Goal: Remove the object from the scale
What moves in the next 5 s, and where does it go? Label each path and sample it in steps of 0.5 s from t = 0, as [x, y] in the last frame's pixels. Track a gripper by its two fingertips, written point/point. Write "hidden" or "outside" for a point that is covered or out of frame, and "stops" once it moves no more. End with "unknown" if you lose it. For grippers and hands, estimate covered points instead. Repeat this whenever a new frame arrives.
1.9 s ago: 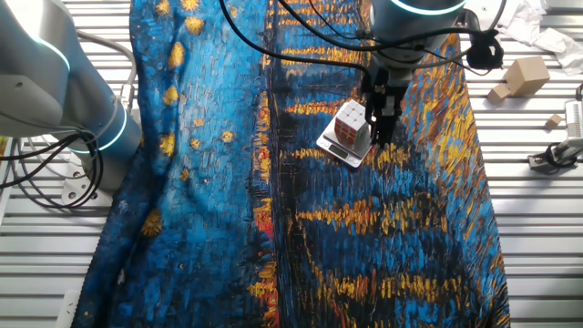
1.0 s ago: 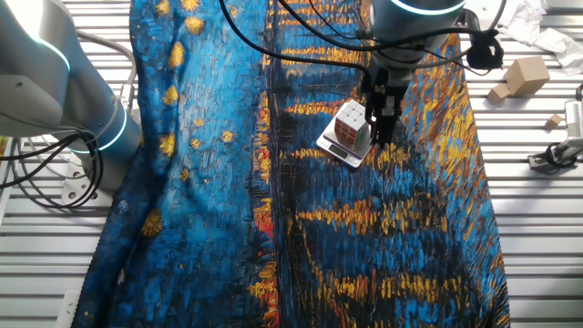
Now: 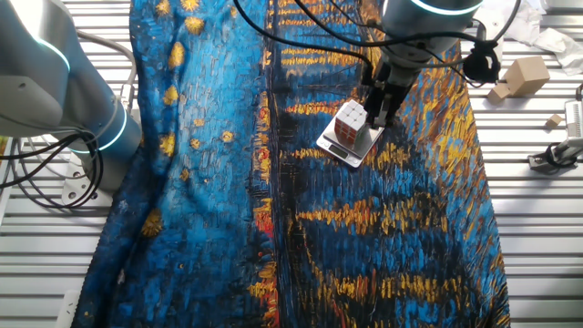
gripper: [371, 117]/[369, 129] [370, 123]/[370, 123] [370, 123]/[370, 123] [370, 123]/[370, 123] [370, 123]/[370, 123] [370, 123]/[370, 123] [370, 123]/[370, 123] [368, 121]/[368, 121] [370, 121]/[370, 121] [369, 120]/[369, 120] [366, 112]/[366, 112]

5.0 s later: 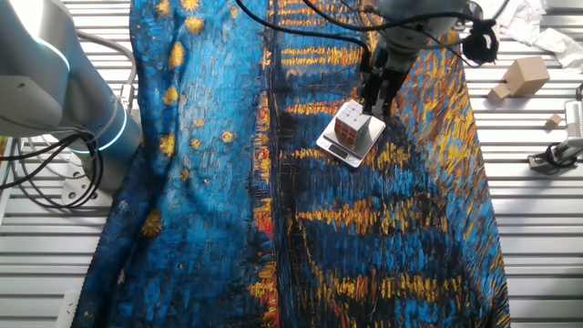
gripper: [366, 113]/[366, 113] [367, 102]/[367, 102] [376, 90]/[376, 90] [377, 98]/[377, 98] [382, 111]/[382, 111] [379, 107]/[379, 107] [375, 108]/[375, 108] [373, 112]/[373, 112] [373, 112]/[373, 113] [374, 105]/[371, 120] [377, 96]/[369, 131]

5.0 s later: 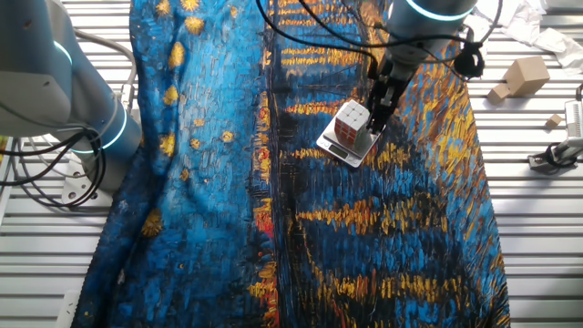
gripper: [378, 95]/[370, 133] [376, 102]/[369, 140] [376, 104]/[368, 141] [375, 110]/[368, 139] [374, 107]/[368, 137] [370, 105]/[363, 136] [369, 106]/[362, 136] stops

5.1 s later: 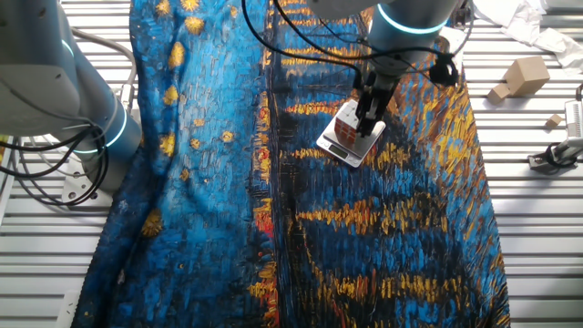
Rubik's cube: [353, 124] [352, 124] [352, 124] [352, 124] [352, 124] [351, 124] [349, 124] [349, 123] [346, 119] [340, 129] [335, 157]
gripper: [366, 112]/[361, 137] [365, 114]/[361, 136] [366, 114]/[361, 136] [366, 114]/[361, 136] [365, 113]/[361, 136] [365, 113]/[361, 135] [359, 113]/[354, 135] [356, 117]/[351, 138] [354, 110]/[349, 131] [353, 124]/[348, 147] [343, 148]/[340, 173]

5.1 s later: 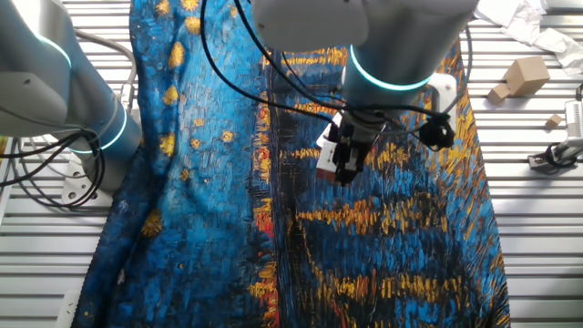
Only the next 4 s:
Rubik's cube: [334, 162] [334, 169] [335, 173] [338, 176] [339, 182] stops
gripper: [343, 152]/[340, 177] [343, 160]/[340, 185] [344, 165]/[340, 189] [345, 168]/[342, 192] [346, 159]/[341, 197] [352, 148]/[348, 194] stops

